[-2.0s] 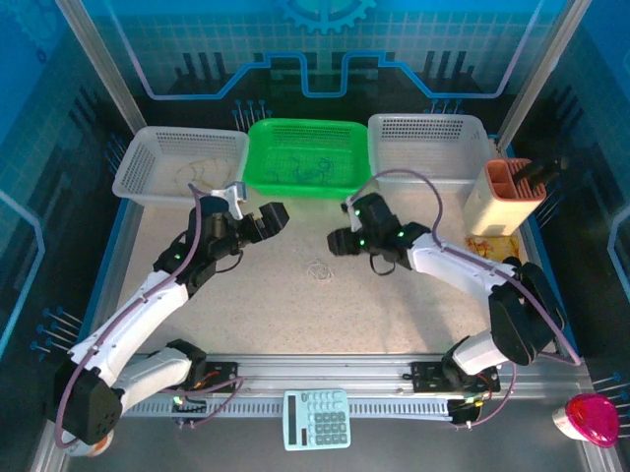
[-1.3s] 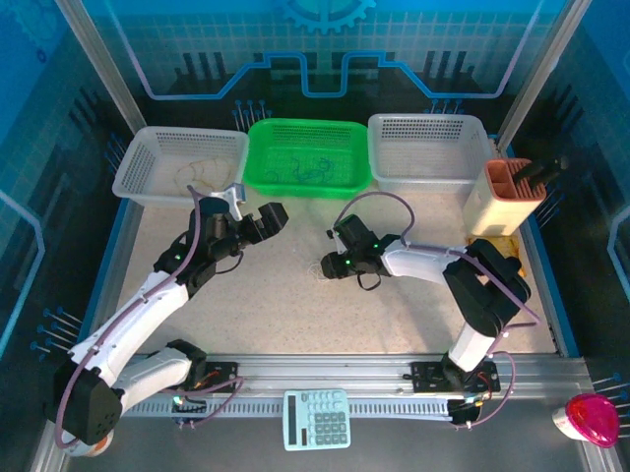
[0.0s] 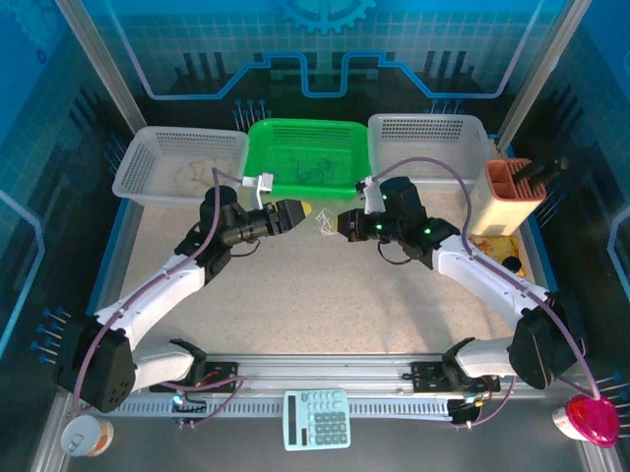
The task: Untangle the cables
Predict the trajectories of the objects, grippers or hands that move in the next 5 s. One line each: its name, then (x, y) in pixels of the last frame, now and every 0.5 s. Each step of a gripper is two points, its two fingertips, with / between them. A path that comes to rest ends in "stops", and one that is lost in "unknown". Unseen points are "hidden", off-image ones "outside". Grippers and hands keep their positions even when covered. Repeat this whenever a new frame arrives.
white cable: (326, 222) (322, 221) (322, 221) (324, 220) (324, 220) (324, 220) (343, 221) (345, 223) (337, 215) stops
robot's left gripper: (302, 211)/(311, 208) (311, 211)/(316, 210) (311, 209)/(316, 208) (311, 212)/(317, 211) (314, 212)/(321, 212) (315, 215)/(315, 215) (304, 205)/(304, 205) (305, 206)/(315, 207) (313, 214)/(322, 216) (315, 205)/(324, 208) (320, 201)/(321, 202)
robot's right gripper: (335, 223)/(336, 223) (330, 222)/(331, 222) (330, 222)/(331, 222) (332, 221)/(332, 221) (332, 221)/(332, 221) (332, 220)/(333, 220) (354, 221)/(354, 221) (355, 226)/(356, 226) (343, 212)/(343, 212) (337, 215)/(338, 215) (334, 217)/(334, 217)

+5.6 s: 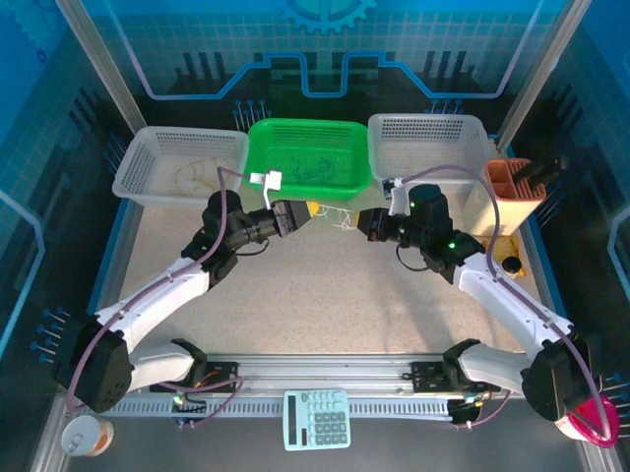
white cable: (339, 216) (366, 247) (365, 248) (365, 248) (358, 233) (345, 210) (337, 204) (325, 201) (325, 209) (330, 208) (325, 195)
robot's left gripper: (316, 203)/(316, 204) (301, 171)/(301, 171) (293, 207)/(304, 202) (289, 214)/(305, 208) (289, 219)/(307, 211) (312, 218)/(321, 208) (309, 236)/(311, 213) (324, 232)/(316, 206) (328, 219)/(316, 193) (322, 203)/(322, 202) (314, 197)/(313, 197)
robot's right gripper: (357, 217)/(358, 217) (371, 232)/(374, 233) (368, 235)/(387, 238) (370, 240)/(378, 242) (358, 219)/(358, 219) (350, 204)/(350, 204) (345, 193)/(345, 193) (330, 193)/(331, 193) (330, 204)/(330, 204) (332, 203)/(332, 203) (380, 196)/(381, 196)

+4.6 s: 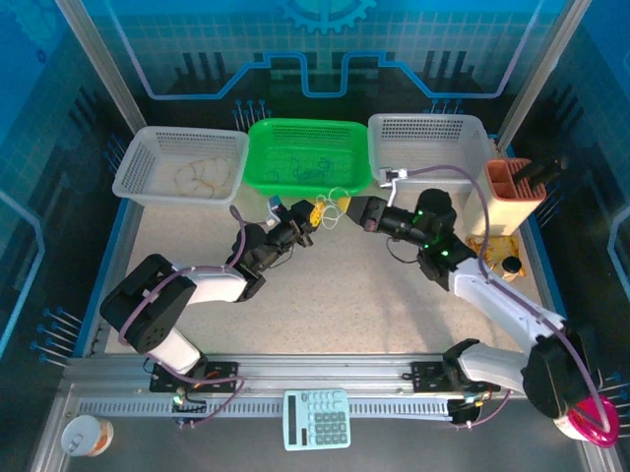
white cable: (332, 207) (324, 192) (316, 177) (312, 171) (323, 198) (319, 203) (328, 201) (328, 201) (326, 204) (325, 208) (323, 211)
robot's left gripper: (322, 202)/(322, 202) (304, 191)/(304, 191) (302, 166)/(301, 165) (309, 146)/(309, 145) (312, 161)/(312, 161) (319, 170)/(319, 170) (306, 151)/(306, 148) (300, 171)/(302, 166) (305, 193)/(314, 193) (296, 201)/(310, 213) (301, 203)/(314, 215)
robot's right gripper: (340, 202)/(340, 202) (385, 203)/(385, 204) (371, 242)/(371, 242) (354, 237)/(367, 237) (338, 194)/(350, 187) (316, 189)/(319, 187) (331, 190)/(331, 190) (331, 189)/(331, 189) (334, 190)/(334, 190) (336, 192)/(337, 192) (327, 200)/(328, 200)

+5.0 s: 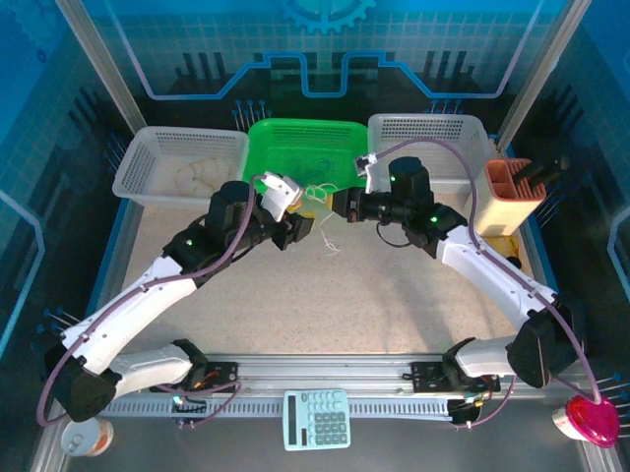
white cable: (323, 211) (320, 216) (324, 214) (328, 214) (327, 214) (325, 198) (323, 193) (322, 193) (322, 195) (338, 190) (352, 188)
robot's left gripper: (301, 203)/(314, 215) (303, 204)/(313, 214) (309, 209)/(310, 209) (296, 188)/(307, 199) (302, 204)/(316, 220) (299, 220)/(318, 227) (314, 215)/(328, 217) (317, 214)/(329, 214) (329, 225)/(332, 224) (298, 209)/(298, 209) (285, 216)/(286, 216)
robot's right gripper: (327, 200)/(328, 200) (320, 206)/(321, 206) (322, 204)/(323, 204) (335, 205)/(336, 205) (331, 208)/(331, 208) (329, 185)/(329, 185) (327, 181)/(327, 180) (325, 179)/(326, 179) (324, 180)/(324, 180) (384, 178)/(384, 178) (399, 184)/(399, 184)

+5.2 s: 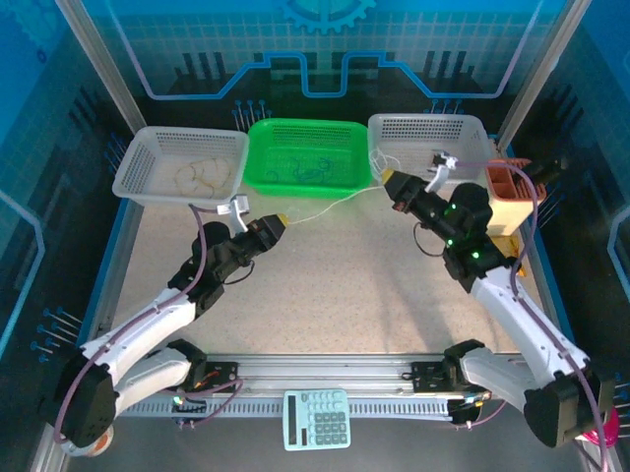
white cable: (357, 187) (352, 175) (334, 188) (325, 195) (331, 195) (348, 201) (375, 194) (374, 163) (388, 110) hidden (413, 154)
robot's left gripper: (283, 219)/(285, 217) (282, 219)/(295, 215) (306, 183)/(315, 184) (318, 167)/(323, 169) (316, 162)/(316, 162) (317, 186)/(318, 186) (283, 179)/(289, 180) (271, 173)/(289, 174) (267, 175)/(294, 176) (267, 173)/(293, 173) (259, 172)/(286, 173)
robot's right gripper: (385, 171)/(386, 171) (353, 157)/(353, 157) (342, 167)/(343, 166) (327, 176)/(327, 176) (353, 172)/(353, 172) (379, 178)/(379, 178) (401, 169)/(402, 169) (389, 141)/(390, 141) (403, 95)/(404, 96) (415, 109)/(433, 116) (406, 114)/(440, 126)

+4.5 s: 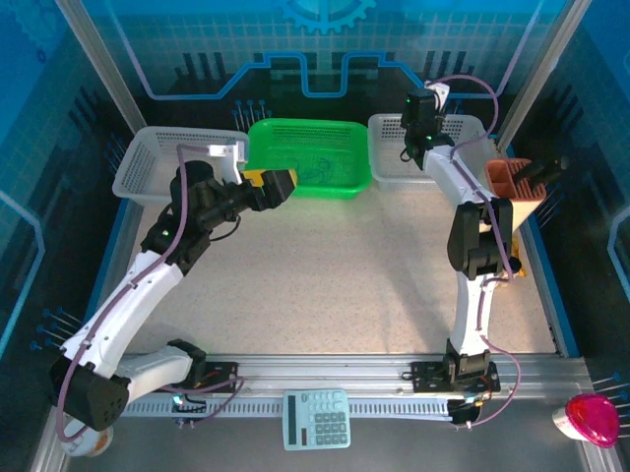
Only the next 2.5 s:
robot's left gripper: (267, 172)/(293, 173) (259, 172)/(286, 173) (211, 188)/(247, 187) (173, 228)/(211, 219) (186, 233)/(221, 226) (208, 221)/(240, 221)
robot's right gripper: (416, 108)/(433, 114) (407, 114)/(440, 126) (379, 177)/(414, 180) (412, 211)/(450, 211) (424, 225)/(461, 227) (411, 226)/(445, 224)

